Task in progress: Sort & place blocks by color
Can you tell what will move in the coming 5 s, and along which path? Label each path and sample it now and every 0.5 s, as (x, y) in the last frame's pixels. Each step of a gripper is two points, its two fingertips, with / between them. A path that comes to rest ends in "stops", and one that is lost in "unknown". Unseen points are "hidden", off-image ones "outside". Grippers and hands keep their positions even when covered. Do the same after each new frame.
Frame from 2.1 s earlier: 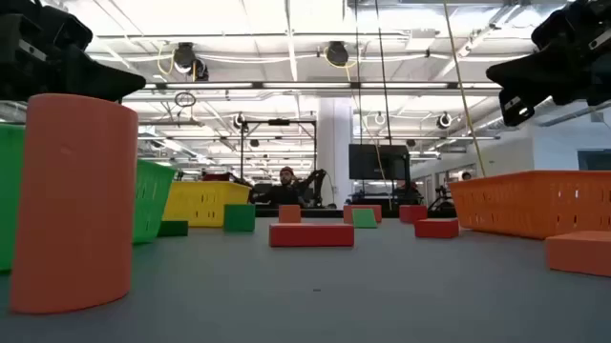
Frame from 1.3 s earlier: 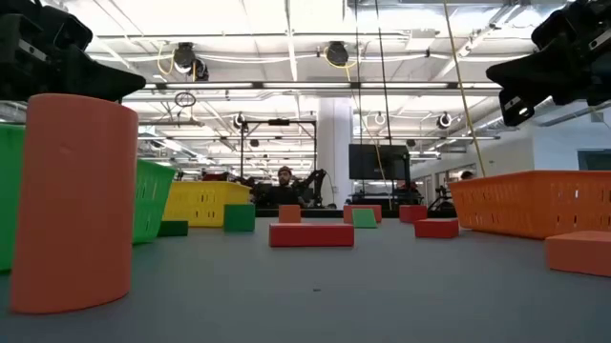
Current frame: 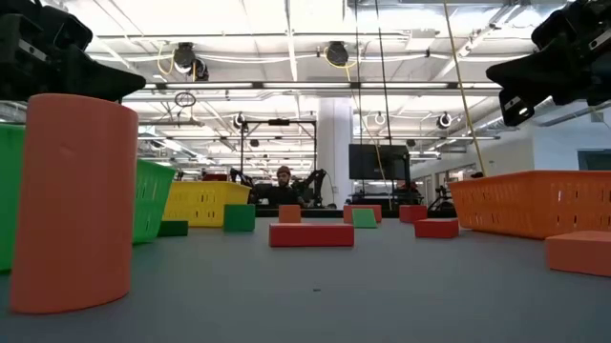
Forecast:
robot's left gripper: (144, 83)/(144, 83) (144, 83)/(144, 83) (144, 83)/(144, 83) (144, 83)/(144, 83) (144, 83)/(144, 83) (144, 83)/(144, 83) (144, 83)/(144, 83) (144, 83)/(143, 83) (144, 83)/(143, 83) (145, 52)/(145, 52) outside
robot's right gripper: (492, 86)/(492, 86) (492, 86)/(492, 86) (492, 86)/(492, 86) (491, 86)/(491, 86) (467, 84)/(461, 92) (429, 112)/(434, 116) (481, 166)/(490, 165) (496, 184)/(499, 183) (489, 183)/(491, 183) (486, 183)/(489, 183) (479, 183)/(483, 182)

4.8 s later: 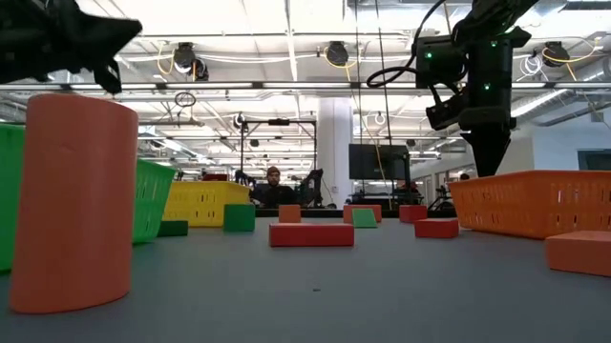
small red block: hidden hidden hidden hidden hidden hidden hidden hidden hidden (420, 122) (494, 143)
robot's left gripper: (141, 22)/(140, 22) outside (190, 34)/(189, 13) (253, 31)/(258, 14) (257, 28)/(263, 12) stops
robot's right gripper: (486, 183)/(488, 182) (475, 183)/(479, 182) (490, 199)/(494, 197) (492, 209)/(495, 207) (481, 199)/(485, 191) (476, 185)/(480, 181) (474, 206)/(479, 200) (482, 216)/(488, 211) (469, 209)/(471, 208) (424, 114)/(424, 120) (499, 139)/(494, 144)

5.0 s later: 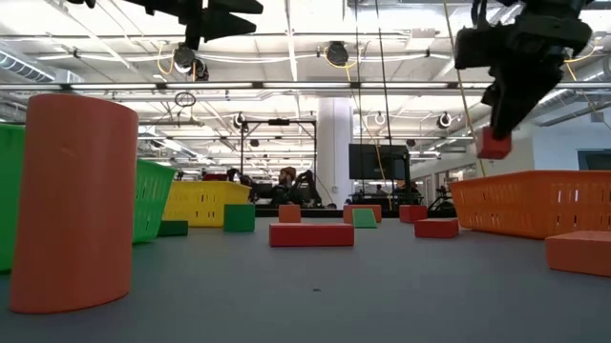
long red block: (413, 213) (413, 213) (413, 213) (413, 213) (411, 213) (407, 212) (416, 198) (456, 157) (494, 146) (513, 154) hidden
robot's right gripper: (499, 139)/(494, 144) (510, 156)/(501, 164) (418, 145)/(431, 150) (401, 204)/(418, 205) (403, 213)/(418, 211) (408, 212)/(413, 211) (410, 186)/(414, 185) (449, 131)/(449, 136) (510, 137)/(509, 143) (525, 141)/(524, 148) (525, 146)/(521, 156)

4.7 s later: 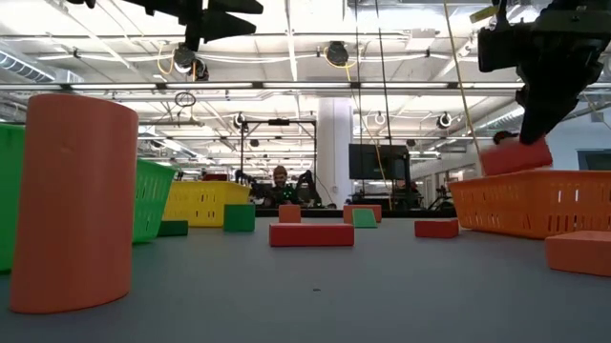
green cube: (240, 217) (240, 217) (240, 217) (240, 217) (240, 217) (240, 217) (240, 217) (240, 217) (240, 217) (231, 176) (223, 135)
robot's left gripper: (257, 29)/(263, 11) (257, 28)/(263, 10) (258, 26)/(264, 7) (253, 47)/(259, 31) (271, 60)/(278, 45) (262, 141)/(259, 144) (248, 199)/(237, 206) (249, 201)/(239, 209) (242, 219)/(232, 227) (246, 221)/(242, 224) (263, 150)/(259, 149)
robot's right gripper: (526, 140)/(524, 149) (483, 136)/(482, 146) (393, 125)/(400, 136) (359, 140)/(370, 147) (354, 134)/(364, 141) (354, 132)/(361, 140) stops

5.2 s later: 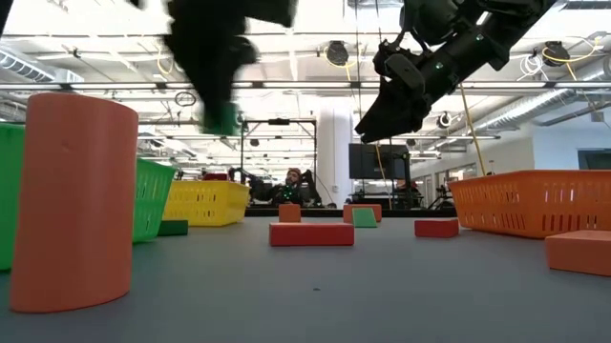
green triangular block: (365, 218) (365, 218) (365, 218) (365, 218) (365, 218) (365, 218) (365, 218) (366, 218) (357, 218) (341, 219) (334, 219)
robot's left gripper: (217, 127)/(210, 125) (144, 112)/(131, 111) (165, 119)/(140, 118) (217, 139)/(222, 140) (271, 131)/(276, 122) (326, 125)/(342, 120) (352, 167)/(371, 162) (363, 202)/(385, 197) (352, 213)/(373, 210) (331, 203)/(352, 200) (335, 162)/(334, 173)
robot's right gripper: (355, 132)/(361, 141) (350, 125)/(357, 136) (350, 125)/(357, 135) (351, 127)/(358, 137) (359, 138)/(365, 146) (363, 142)/(369, 150) (413, 164)/(420, 165) (409, 108)/(419, 115) (414, 117)/(423, 122) (421, 131)/(429, 135) (420, 127)/(428, 132)

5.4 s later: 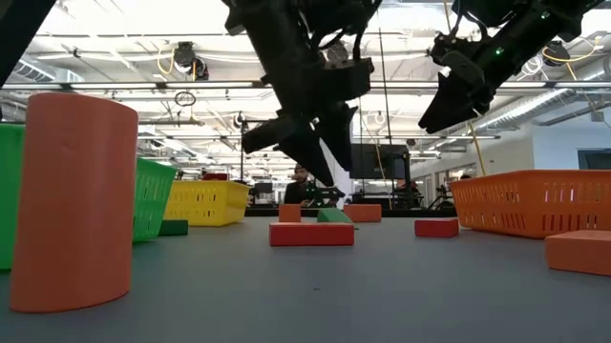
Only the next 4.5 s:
green triangular block: (334, 219) (335, 219) (337, 217) (338, 215) (326, 205) (254, 128) (158, 85) hidden hidden hidden
robot's left gripper: (348, 169)/(330, 184) (339, 184)/(322, 197) (338, 211)/(321, 224) (338, 220)/(326, 229) (329, 215)/(319, 223) (259, 140)/(246, 141) (178, 80)/(158, 74) (84, 148)/(56, 152) (113, 146)/(72, 154) (270, 54)/(275, 42)
robot's right gripper: (420, 125)/(427, 131) (416, 120)/(423, 128) (417, 121)/(423, 128) (417, 121)/(423, 128) (417, 121)/(423, 128) (417, 122)/(424, 129) (416, 120)/(421, 127) (402, 100)/(406, 110) (399, 98)/(402, 111) (414, 126)/(403, 137)

